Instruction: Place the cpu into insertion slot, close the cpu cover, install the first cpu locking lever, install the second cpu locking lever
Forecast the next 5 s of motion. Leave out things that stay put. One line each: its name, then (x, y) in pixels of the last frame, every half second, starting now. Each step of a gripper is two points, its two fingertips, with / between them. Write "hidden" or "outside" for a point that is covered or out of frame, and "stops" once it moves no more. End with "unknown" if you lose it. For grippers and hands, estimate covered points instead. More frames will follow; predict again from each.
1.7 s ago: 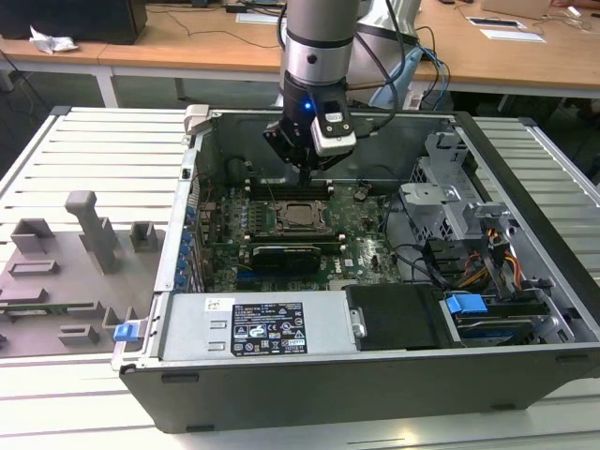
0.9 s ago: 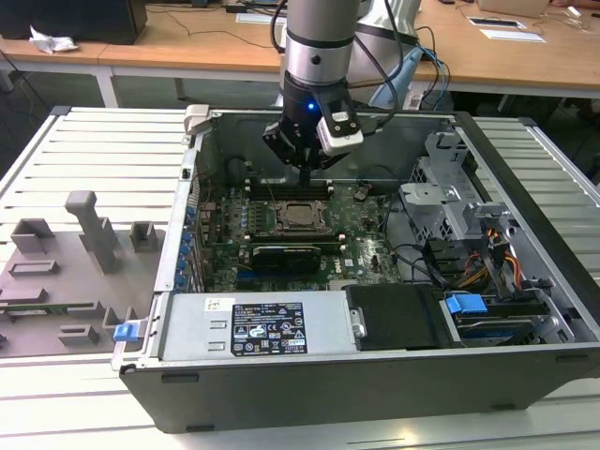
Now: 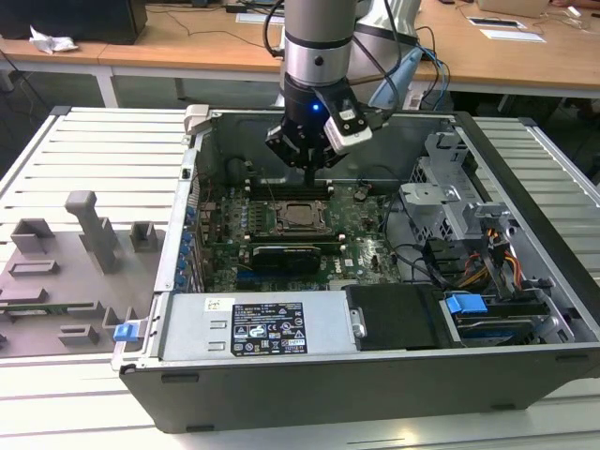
gripper: (310, 187)/(309, 187) (309, 186)/(308, 186) (298, 186)/(298, 186) (290, 187)/(290, 187) (277, 187)/(277, 187) (267, 187)/(266, 187) (260, 187)/(260, 187) (255, 185)/(255, 185) (256, 180)/(255, 180) (262, 179)/(262, 179) (272, 179)/(272, 179)

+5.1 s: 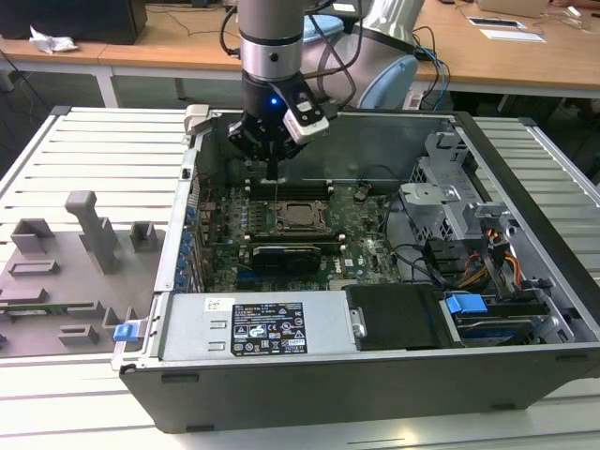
metal CPU locking lever: (277, 189) (290, 193) (295, 194) (295, 194) (295, 194) (295, 194) (295, 195) (296, 197) stops
gripper: (277, 179)/(277, 179) (285, 177)/(284, 178) (288, 182)/(287, 182) (292, 184)/(292, 184) (296, 185)/(295, 185) (299, 187)/(298, 187) (303, 188)/(303, 188) (306, 192)/(305, 192) (307, 196)/(307, 196) stops

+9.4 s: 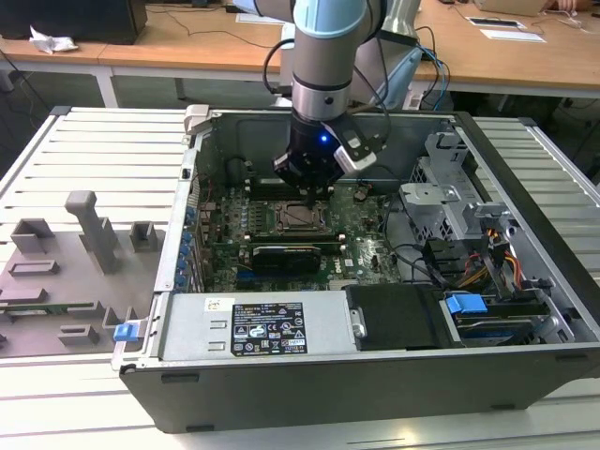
gripper: (310, 204)/(310, 204) (310, 205)/(310, 205) (311, 198)/(311, 198) (311, 189)/(311, 189) (311, 193)/(311, 193) (313, 201)/(312, 201) (313, 208)/(313, 208) (313, 215)/(313, 215) (314, 223)/(314, 223) (307, 224)/(307, 224) (299, 223)/(299, 223)

